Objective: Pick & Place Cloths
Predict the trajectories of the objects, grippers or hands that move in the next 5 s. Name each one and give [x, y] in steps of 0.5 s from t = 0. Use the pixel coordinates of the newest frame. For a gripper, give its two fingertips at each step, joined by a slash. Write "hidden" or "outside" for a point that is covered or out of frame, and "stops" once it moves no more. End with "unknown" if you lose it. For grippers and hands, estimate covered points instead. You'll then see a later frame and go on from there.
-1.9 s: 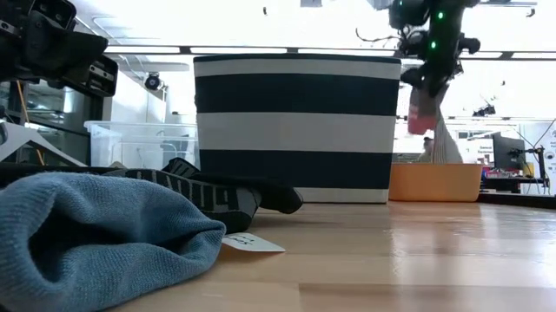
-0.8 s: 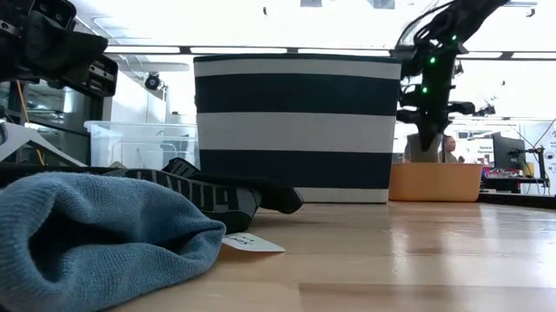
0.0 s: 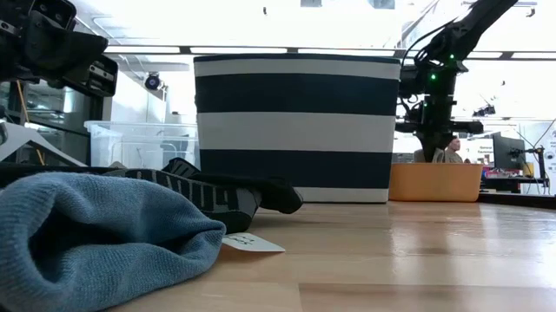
robot's right gripper: [430, 166]/[430, 166] [428, 172]/[428, 172] [429, 184]/[429, 184] [419, 179]/[429, 180] [419, 157]/[429, 158] [428, 168]/[428, 168] [432, 176]/[432, 176] [433, 151]/[433, 151] [466, 137]/[466, 137] [505, 121]/[505, 121] [543, 104]/[543, 104]

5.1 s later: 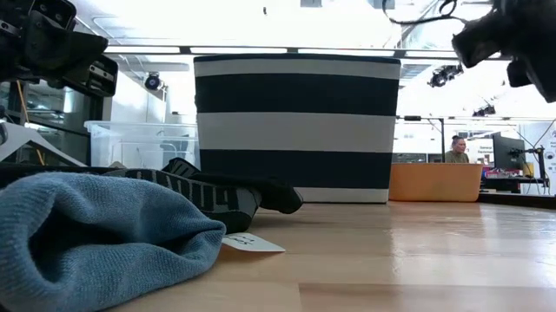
dark grey Puma garment: hidden hidden hidden hidden hidden hidden hidden hidden hidden [306, 134] [315, 143]
black socks with grey stripes: [195, 194] [195, 194] [195, 194] [195, 194] [195, 194] [195, 194] [195, 194] [195, 194] [190, 188] [183, 180] [182, 177]
robot's left gripper: [102, 50]/[102, 50] [102, 50]/[102, 50] [102, 50]/[102, 50] [102, 50]/[102, 50] [102, 50]/[102, 50] [102, 50]/[102, 50] [102, 50]/[102, 50] [102, 50]/[102, 50] [102, 50]/[102, 50] [102, 50]/[102, 50] [112, 64]/[112, 64]
robot's right gripper: outside outside outside outside outside outside outside outside outside [384, 163]/[381, 164] [324, 122]/[323, 123]

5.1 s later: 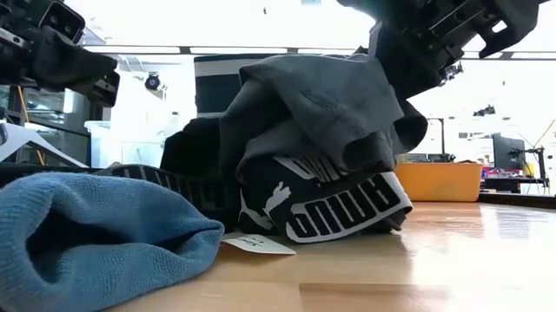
dark grey Puma garment: [320, 147] [320, 78] [310, 21] [290, 7] [265, 20] [244, 41] [245, 59] [245, 57] [240, 32] stops
robot's left gripper: [112, 64]/[112, 64] [113, 64]/[113, 64] [115, 62]/[114, 62] [134, 60]/[132, 59] [150, 27]/outside [184, 17]/outside [227, 2]/outside [261, 20]/[250, 17] [258, 38]/[250, 39] [261, 32]/[257, 26] [258, 31]/[257, 29]
robot's right gripper: [325, 122]/[324, 123] [323, 54]/[323, 56] outside outside outside [255, 25]/[256, 26] [262, 52]/[263, 53] [258, 41]/[259, 43] outside outside outside

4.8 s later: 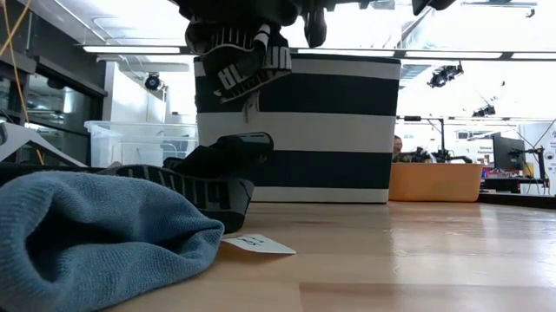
dark grey Puma garment: [240, 28] [237, 36] [193, 26] [148, 29] [139, 43] [144, 72] [142, 91] [150, 95] [142, 111] [143, 126] [150, 134]
robot's left gripper: [260, 32]/[258, 27] [254, 36]/[253, 34] [210, 28]/[209, 27] [162, 27]/[163, 28] [147, 42]/[149, 44] [150, 74]/[152, 75] [149, 95]/[152, 96] [154, 101]/[156, 101] [144, 118]/[146, 118] [146, 127]/[149, 127] [155, 130]/[158, 130]
robot's right gripper: outside outside/[253, 6] outside/[277, 10] outside/[278, 14] outside/[278, 15] outside/[279, 21] stops

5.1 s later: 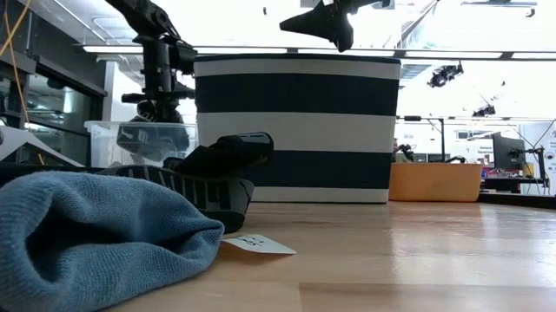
dark grey Puma garment: [152, 135] [148, 139] [155, 157] stops
robot's left gripper: [156, 132]/[159, 132] [151, 133]/[156, 134] [146, 130]/[157, 132] [144, 103]/[156, 105] [143, 75]/[154, 72] [122, 65]/[128, 58] [108, 51]/[114, 36] [80, 19]/outside outside outside outside
robot's right gripper: outside/[279, 24] outside/[281, 28] [272, 1]/[282, 33] [273, 1]/[282, 33] [274, 7]/[285, 39] [275, 11]/[286, 42] [275, 11]/[286, 43] [278, 13]/[288, 45] outside/[291, 36] outside/[295, 34] outside/[302, 16]

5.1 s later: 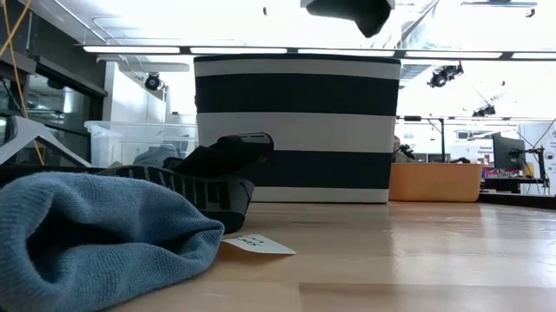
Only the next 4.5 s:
robot's right gripper: outside/[306, 10] outside outside stops

